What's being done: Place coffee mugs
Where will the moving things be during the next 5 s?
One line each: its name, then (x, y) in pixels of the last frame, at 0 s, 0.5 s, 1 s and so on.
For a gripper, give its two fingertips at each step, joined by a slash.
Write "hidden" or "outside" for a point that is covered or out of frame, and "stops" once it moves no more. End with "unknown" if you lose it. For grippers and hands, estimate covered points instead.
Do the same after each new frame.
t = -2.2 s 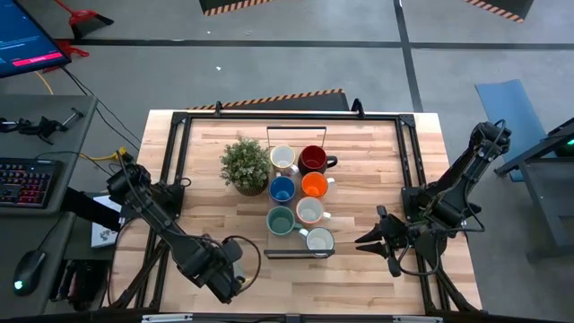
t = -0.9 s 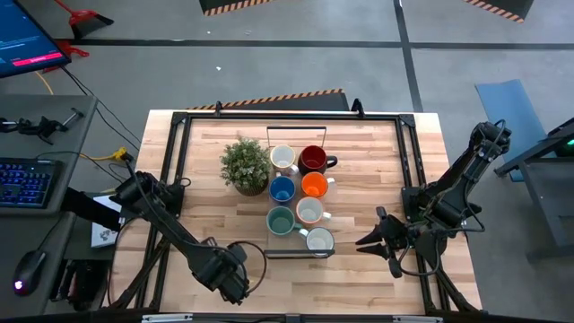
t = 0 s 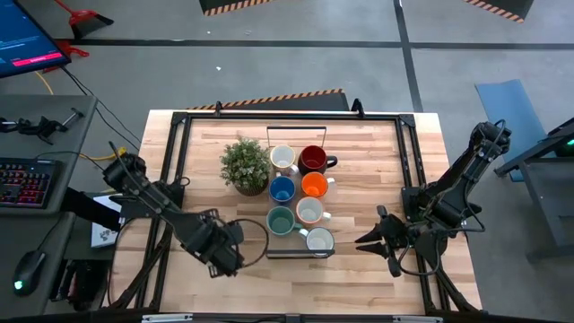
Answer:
robot's left gripper: (221, 244)/(221, 244) (224, 248)/(224, 249) (219, 255)/(219, 255) (216, 261)/(216, 262) stops
robot's right gripper: (356, 248)/(355, 244) (341, 230)/(340, 226) (309, 213)/(308, 209) (283, 202)/(283, 198) (280, 204)/(280, 200) (279, 205)/(279, 202) (280, 207)/(280, 204) (281, 200)/(281, 197) (277, 208)/(277, 207) (279, 218)/(279, 218) (278, 214)/(278, 214)

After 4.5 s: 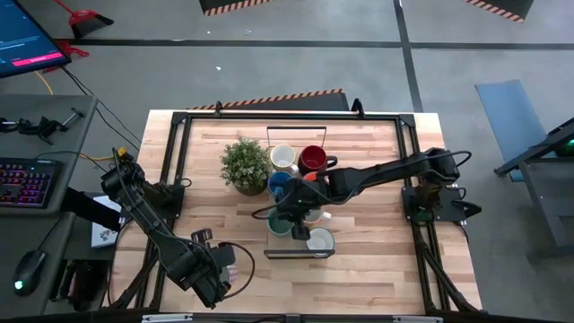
robot's right gripper: (279, 218)/(279, 218) (278, 214)/(278, 214) (278, 208)/(278, 208) (280, 202)/(280, 202) (280, 206)/(280, 206) (277, 216)/(277, 216) (272, 213)/(272, 213) (273, 217)/(273, 217) (276, 215)/(276, 215) (277, 209)/(277, 209) (280, 207)/(280, 207)

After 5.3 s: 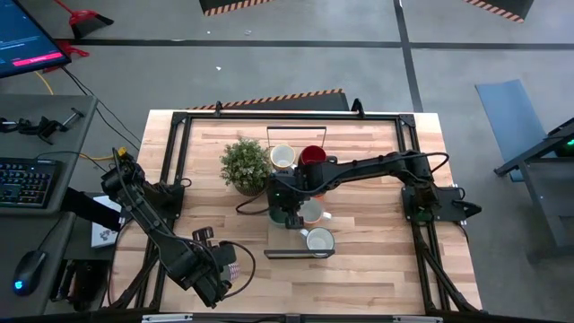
white patterned mug: (225, 270) (225, 270) (225, 270) hidden hidden hidden (238, 230) (248, 229) (259, 232) (272, 235) (276, 236)
robot's left gripper: (220, 260)/(220, 261) (220, 260)/(220, 261) (220, 260)/(220, 260) (221, 259)/(221, 260) (221, 259)/(221, 260) (226, 249)/(226, 250) (237, 220)/(237, 220) (251, 219)/(251, 219) (258, 222)/(258, 222) (270, 227)/(271, 227) (273, 231)/(273, 231)
robot's right gripper: (281, 205)/(281, 205) (281, 204)/(281, 204) (282, 211)/(282, 211) (311, 210)/(311, 210) (345, 226)/(345, 226) (360, 221)/(360, 221) (363, 224)/(363, 224) (364, 226)/(364, 226) stops

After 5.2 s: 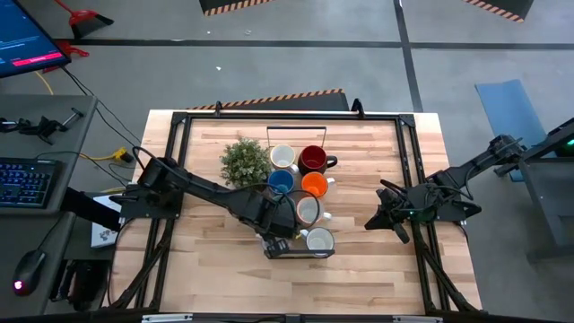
robot's left gripper: (273, 230)/(273, 231) (276, 230)/(276, 230) (275, 232)/(275, 233) (277, 229)/(278, 232) (277, 227)/(279, 231) (280, 227)/(282, 231) (279, 221)/(281, 225) (265, 219)/(267, 223) (246, 236)/(247, 240) (233, 244)/(234, 248) (227, 247)/(229, 251)
robot's right gripper: (365, 228)/(365, 228) (365, 228)/(365, 228) (365, 228)/(365, 228) (365, 228)/(365, 228) (365, 228)/(365, 228) (365, 228)/(365, 228) (365, 228)/(365, 228) (364, 226)/(364, 226) (354, 232)/(354, 232) (350, 232)/(350, 232) (347, 227)/(347, 227)

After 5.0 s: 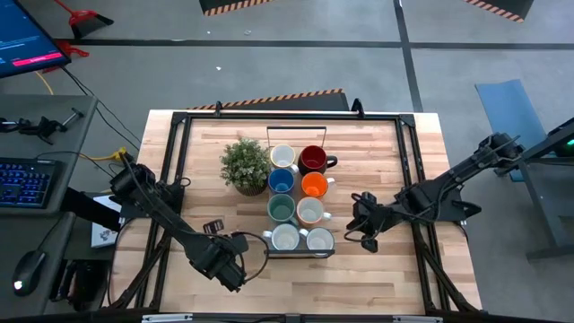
robot's left gripper: (227, 247)/(229, 251) (224, 246)/(226, 250) (224, 246)/(226, 250) (224, 245)/(225, 250) (224, 246)/(225, 251) (224, 247)/(225, 251) (225, 247)/(225, 251) (225, 247)/(225, 251) (225, 247)/(225, 252) (229, 251)/(229, 255) (237, 259)/(238, 264)
robot's right gripper: (347, 227)/(347, 227) (334, 245)/(334, 245) (328, 246)/(328, 246) (339, 252)/(339, 252) (360, 224)/(360, 224) (366, 209)/(366, 209) (364, 204)/(364, 204) (358, 196)/(358, 196) (357, 193)/(357, 193) (360, 189)/(360, 189) (360, 189)/(360, 189)

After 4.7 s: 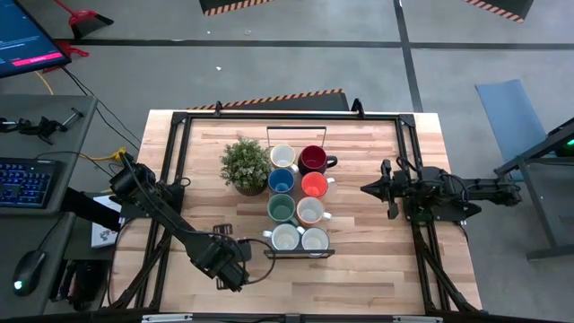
white patterned mug: (284, 237) (284, 237) (284, 237) (290, 235) (304, 227) (318, 218) stops
blue mug: (281, 182) (281, 182) (281, 182) (284, 180) (293, 175) (301, 169) stops
green mug: (282, 208) (282, 208) (282, 208) (286, 207) (297, 200) (308, 193) stops
white mug with dark rim: (315, 240) (315, 240) (315, 240) (319, 238) (333, 227) (347, 216) stops
yellow mug with white interior: (283, 159) (283, 159) (283, 159) (285, 158) (291, 152) (298, 146) stops
black mug with red interior: (314, 161) (314, 161) (314, 161) (316, 158) (321, 151) (326, 144) stops
orange mug: (315, 185) (315, 185) (315, 185) (318, 182) (326, 174) (335, 165) stops
peach mug with white interior: (310, 211) (310, 211) (310, 211) (314, 208) (325, 199) (336, 190) stops
tray with black handles: (298, 195) (298, 195) (298, 195) (302, 192) (311, 184) (320, 176) stops
robot's left gripper: (232, 254)/(232, 258) (242, 263)/(242, 268) (255, 276)/(255, 281) (268, 278)/(268, 282) (307, 243)/(307, 247) (300, 247)/(300, 252) (312, 243)/(312, 249) (295, 218)/(294, 224) (252, 203)/(250, 208) (225, 198)/(223, 203) (217, 201)/(215, 205)

